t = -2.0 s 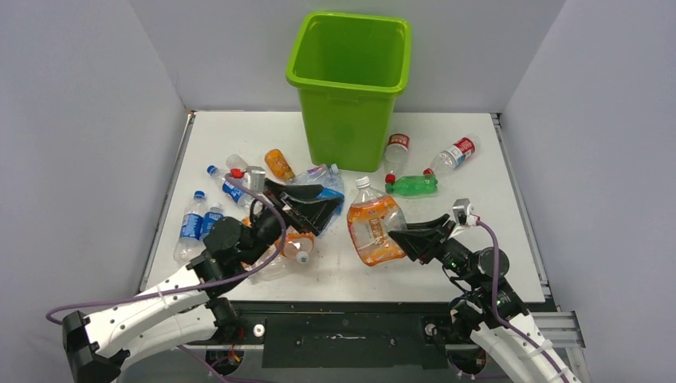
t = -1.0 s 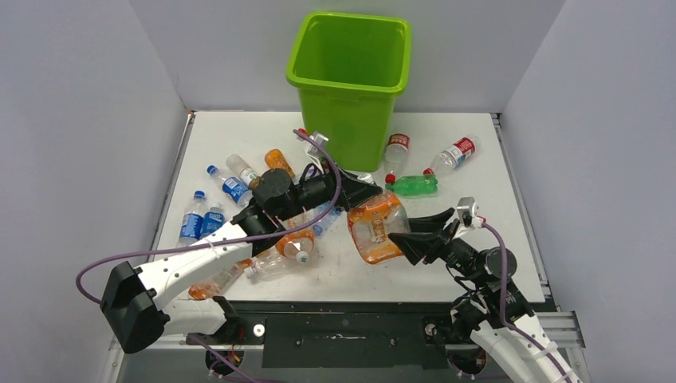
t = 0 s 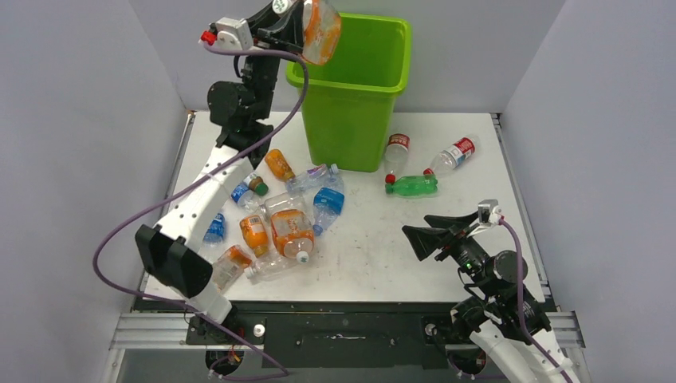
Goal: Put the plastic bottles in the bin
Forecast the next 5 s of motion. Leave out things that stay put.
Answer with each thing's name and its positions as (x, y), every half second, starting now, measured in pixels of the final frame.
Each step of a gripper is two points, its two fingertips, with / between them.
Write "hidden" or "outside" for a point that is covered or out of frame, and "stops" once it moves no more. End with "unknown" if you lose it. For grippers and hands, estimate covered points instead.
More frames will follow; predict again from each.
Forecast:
large orange-label bottle: (315, 27) (346, 32) hidden hidden hidden hidden hidden hidden hidden hidden hidden
large orange-label bottle: (292, 230) (292, 230) (292, 230) (292, 230) (292, 230) (292, 230) (291, 230) (290, 230) (288, 233) (303, 227) (323, 217)
robot's left gripper: outside (330, 4)/(341, 8) outside/(359, 0) (259, 98)/(303, 118) (258, 189)/(291, 200) (233, 191)/(267, 191) (230, 189)/(264, 189) (231, 189)/(265, 189) (231, 189)/(265, 189) (233, 189)/(267, 191) (276, 192)/(303, 212)
robot's right gripper: (404, 226)/(424, 215) (403, 225)/(425, 217) (401, 224)/(424, 217) (396, 215)/(422, 216) (359, 234)/(384, 232) (301, 256)/(327, 238) (293, 262)/(319, 245) (296, 258)/(310, 249) (298, 261)/(312, 252) (315, 261)/(324, 255) (345, 234)/(355, 228)

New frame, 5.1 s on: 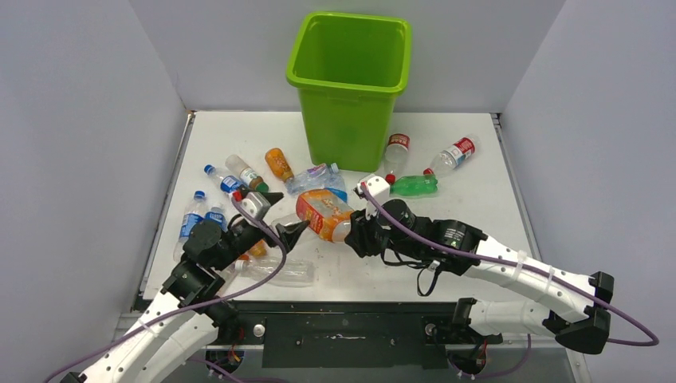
large orange-label bottle: (326, 216) (332, 226) (335, 231) (339, 232) (344, 218) (329, 194) (335, 198) (342, 202) (347, 206) (344, 210) (376, 118)
clear unlabelled bottle with white and blue cap: (276, 272) (276, 273) (276, 273) (276, 274) (276, 274) (275, 277) (273, 282) stops
robot's left gripper: (284, 194)/(309, 219) (313, 207)/(320, 246) (334, 225)/(332, 263) (336, 235)/(335, 253) (336, 214)/(342, 235) (320, 193)/(325, 213) (333, 199)/(331, 216) (334, 200)/(327, 216) (339, 203)/(330, 217) (331, 194)/(324, 224) (246, 171)/(277, 181)
robot's right gripper: (348, 238)/(357, 232) (361, 257)/(370, 250) (361, 257)/(369, 249) (358, 253)/(368, 243) (381, 235)/(403, 211) (369, 241)/(385, 214) (353, 244)/(364, 214) (364, 242)/(374, 211) (348, 240)/(356, 214) (350, 240)/(356, 223) (367, 147)/(388, 144)

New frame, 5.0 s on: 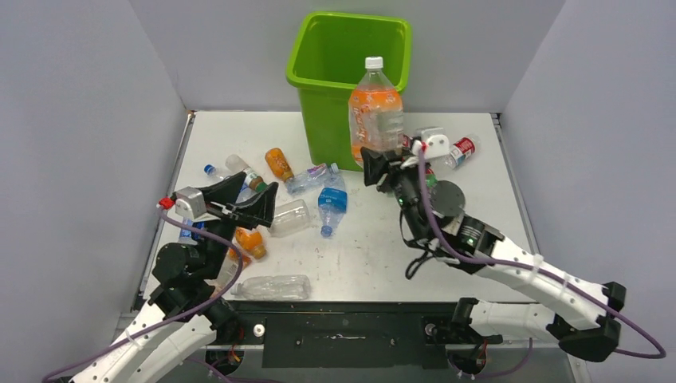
large orange-label bottle: (376, 116) (365, 138) (354, 159) (354, 178) (352, 158) (357, 107) (373, 47) hidden hidden hidden hidden
robot's left gripper: (246, 171)/(277, 181) (240, 182)/(273, 187) (255, 156)/(285, 169) (331, 131)/(348, 144) (346, 131)/(351, 135) outside (358, 11)/(370, 19) outside/(393, 18) (257, 130)/(298, 145) (213, 195)/(251, 191) (195, 202)/(230, 192)
robot's right gripper: (367, 146)/(387, 142) (370, 81)/(389, 83) (351, 172)/(362, 158) (357, 209)/(366, 193) (354, 218)/(371, 189) (386, 217)/(408, 195) (381, 228)/(403, 213) (381, 225)/(405, 213) (347, 262)/(367, 243) (303, 301)/(315, 268) (278, 305)/(283, 270)

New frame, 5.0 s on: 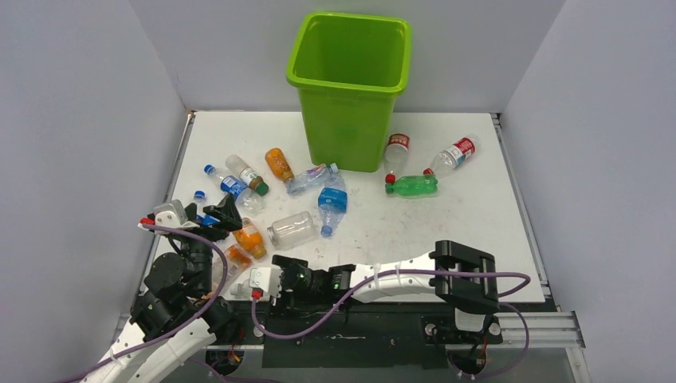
clear unlabelled bottle with white and blue cap: (271, 287) (271, 286) (281, 272) (332, 236) (346, 230) (346, 232) (340, 230) (317, 199) (322, 153) (334, 95) (366, 37)
robot's left gripper: (195, 202)/(230, 192) (201, 200)/(237, 192) (211, 196)/(247, 194) (209, 147)/(248, 158) (297, 194)/(316, 213) (313, 178)/(321, 204) (334, 192)/(336, 201) (311, 165)/(316, 174) (291, 90)/(301, 98) (319, 62)/(331, 71) outside
robot's right gripper: (279, 306)/(283, 271) (297, 305)/(298, 284) (308, 294)/(313, 273) (337, 270)/(350, 251) (339, 265)/(351, 246) (335, 270)/(346, 250) (328, 278)/(346, 246) (299, 264)/(324, 238) (343, 213)/(372, 201) (368, 225)/(396, 213) (367, 231)/(395, 219)

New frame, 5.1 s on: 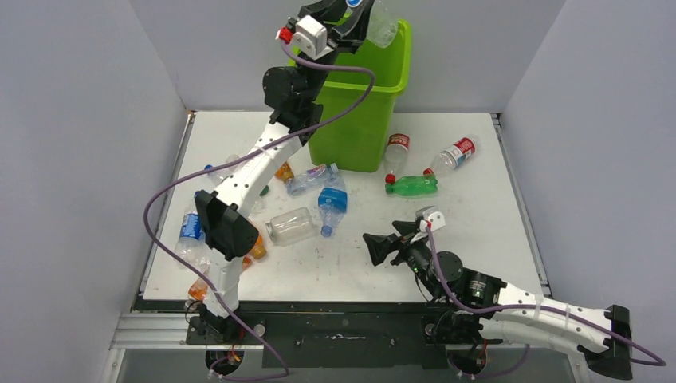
crushed blue-label bottle: (332, 201) (332, 201) (332, 201) (332, 201) (332, 201) (332, 201) (332, 199) (328, 199) (337, 194) (337, 211) (327, 220)
small crushed clear bottle with purple label: (311, 179) (311, 179) (311, 179) (311, 179) (311, 179) (311, 179) (311, 179) (294, 185) stops
robot's left gripper: outside outside/(383, 6) (308, 36)/(355, 54) (264, 183)/(298, 190) (255, 209)/(283, 199) (257, 227)/(280, 213) (223, 198)/(254, 188) (220, 205)/(251, 195) (234, 200)/(265, 198) (294, 201)/(311, 240) (333, 218)/(333, 254)
robot's right gripper: (364, 234)/(392, 221) (369, 232)/(397, 220) (368, 228)/(397, 219) (336, 234)/(365, 222) (311, 209)/(338, 202) (317, 215)/(344, 210) (317, 222)/(343, 218) (329, 225)/(338, 224) (348, 224)/(359, 221) (360, 246)/(370, 239) (356, 249)/(364, 242)

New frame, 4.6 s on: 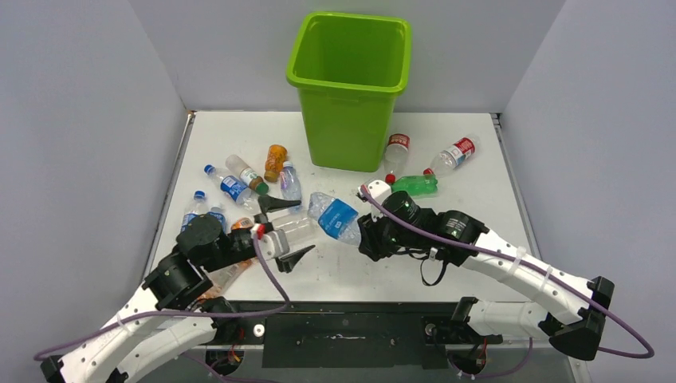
crushed blue-label bottle: (335, 218) (326, 220) (324, 219) (327, 222) (335, 216) (336, 209) (336, 210) (340, 212) (338, 186) (337, 63) (357, 59)
robot's left gripper: (303, 203)/(316, 244) (330, 215)/(329, 245) (328, 216)/(329, 219) (330, 216)/(332, 221) (344, 220)/(344, 223) (338, 202)/(339, 227) (308, 155)/(320, 172) (328, 163)/(339, 168) (330, 153)/(335, 156) (299, 13)/(307, 16) outside
robot's right gripper: (362, 248)/(371, 241) (354, 250)/(362, 243) (344, 254)/(367, 230) (370, 238)/(387, 209) (343, 250)/(353, 217) (337, 240)/(340, 229) (339, 240)/(344, 229) (342, 241)/(347, 230) (344, 253)/(359, 222) (370, 239)/(393, 220) (375, 233)/(402, 220)

